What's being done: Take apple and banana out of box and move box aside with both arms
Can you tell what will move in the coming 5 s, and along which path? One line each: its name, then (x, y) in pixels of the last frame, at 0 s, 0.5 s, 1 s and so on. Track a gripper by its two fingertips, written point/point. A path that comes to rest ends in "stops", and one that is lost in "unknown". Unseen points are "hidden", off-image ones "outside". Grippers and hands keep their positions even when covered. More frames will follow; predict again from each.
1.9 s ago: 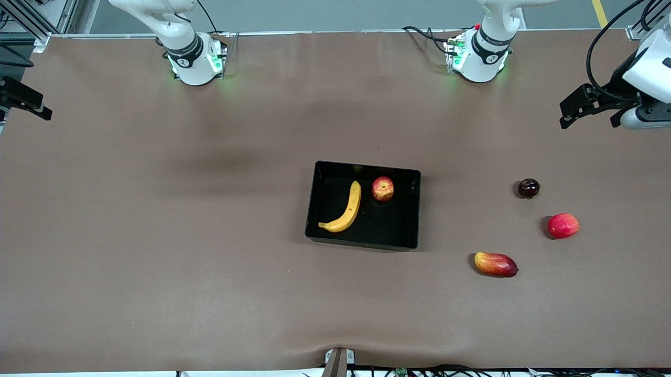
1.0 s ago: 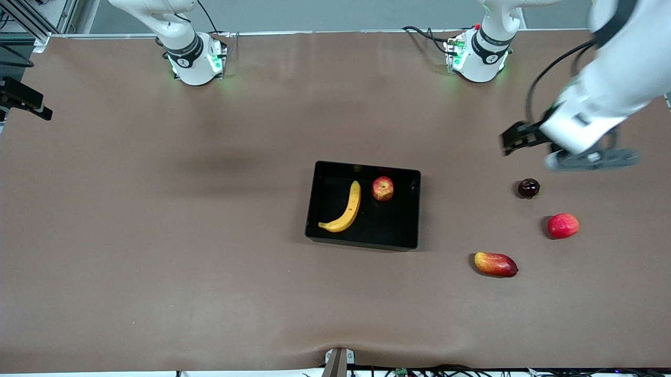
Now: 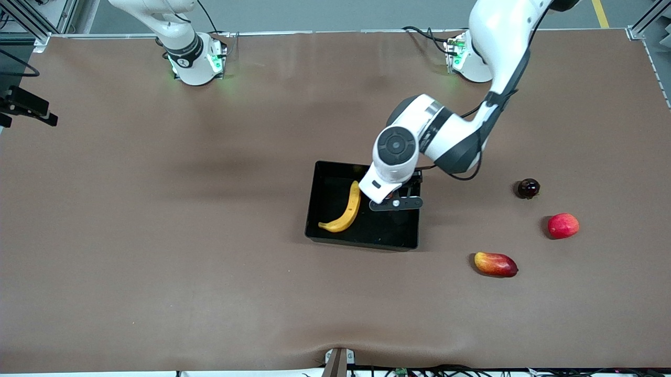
red-yellow apple: hidden hidden hidden (385, 188) (391, 188) (408, 191) (442, 201) (477, 210) (493, 216) (501, 218) (504, 220)
robot's left gripper: (377, 184)/(408, 182) (374, 189)/(402, 186) (371, 184)/(398, 181) (371, 183)/(395, 181) (371, 188)/(390, 186) (400, 191)/(423, 190) (429, 200)/(453, 200) (471, 204)/(495, 204) (495, 204)/(518, 204) (511, 211)/(532, 211) (496, 213)/(516, 214)
robot's right gripper: (12, 123)/(55, 122) (21, 131)/(63, 130) (23, 132)/(64, 131) (31, 138)/(71, 137) (36, 137)/(75, 135) (44, 140)/(83, 139) (56, 142)/(96, 141) stops

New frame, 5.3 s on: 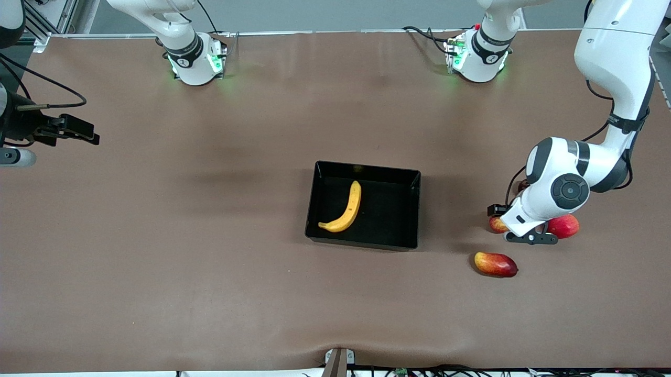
robot's left gripper: (495, 215)/(521, 216) (490, 218)/(522, 216) (426, 207)/(460, 204) (361, 200)/(392, 198) (341, 207)/(370, 208) (337, 211)/(366, 213) (335, 213)/(363, 216) (334, 214)/(363, 217) (334, 216)/(363, 218) (330, 212)/(357, 215) (333, 213)/(358, 215)

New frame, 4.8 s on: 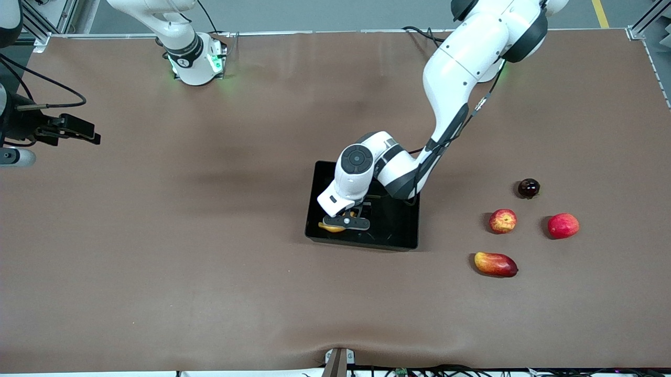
yellow banana: (346, 209) (344, 208) (383, 217) (423, 226) (462, 234) (529, 255) (541, 261) (538, 259) stops
black box: (364, 205) (364, 205) (364, 206) (364, 207) (365, 207) (365, 207) (365, 207) (366, 208) (363, 211) (332, 217) (272, 219)
robot's left gripper: (331, 212)/(358, 215) (336, 214)/(355, 216) (340, 220)/(350, 221) (359, 218)/(371, 218) (463, 239)/(477, 239) (536, 259)/(549, 257) (541, 266)/(554, 266) (537, 264)/(549, 263) (531, 265)/(558, 265) (565, 269)/(605, 267) (590, 233)/(634, 226)
robot's right gripper: (59, 141)/(98, 140) (59, 141)/(98, 140) (59, 141)/(98, 140) (69, 145)/(107, 143) (158, 166)/(194, 166) (250, 198)/(282, 195) (287, 210)/(316, 207) (309, 206)/(324, 205) (314, 210)/(316, 209) (282, 216)/(284, 217) (214, 208)/(215, 208)

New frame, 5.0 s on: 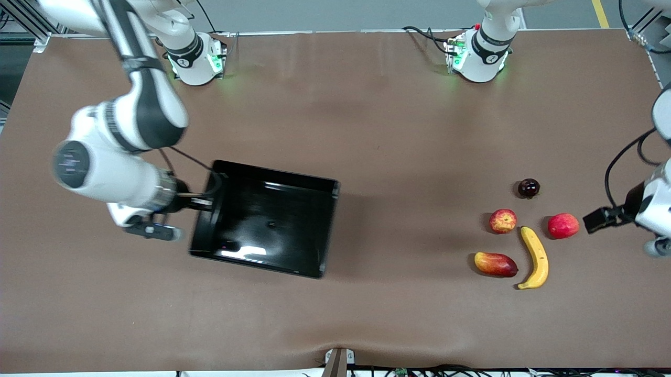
black box: (265, 219) (174, 197) (153, 196) (148, 196) stops
robot's left gripper: (590, 229)/(634, 222) (585, 197)/(630, 190) (578, 190)/(623, 184) (579, 176)/(625, 170) (578, 171)/(623, 165) (568, 168)/(614, 164) (576, 153)/(625, 151) (573, 133)/(622, 133) (567, 125)/(615, 127) stops
robot's right gripper: (206, 207)/(208, 207) (124, 193)/(125, 193) (105, 194)/(106, 194) (100, 195)/(102, 194) (59, 208)/(81, 205) (36, 225)/(73, 220) (55, 167)/(93, 171) (34, 115)/(77, 115) (38, 115)/(84, 112) (27, 116)/(72, 115) (24, 116)/(70, 116)

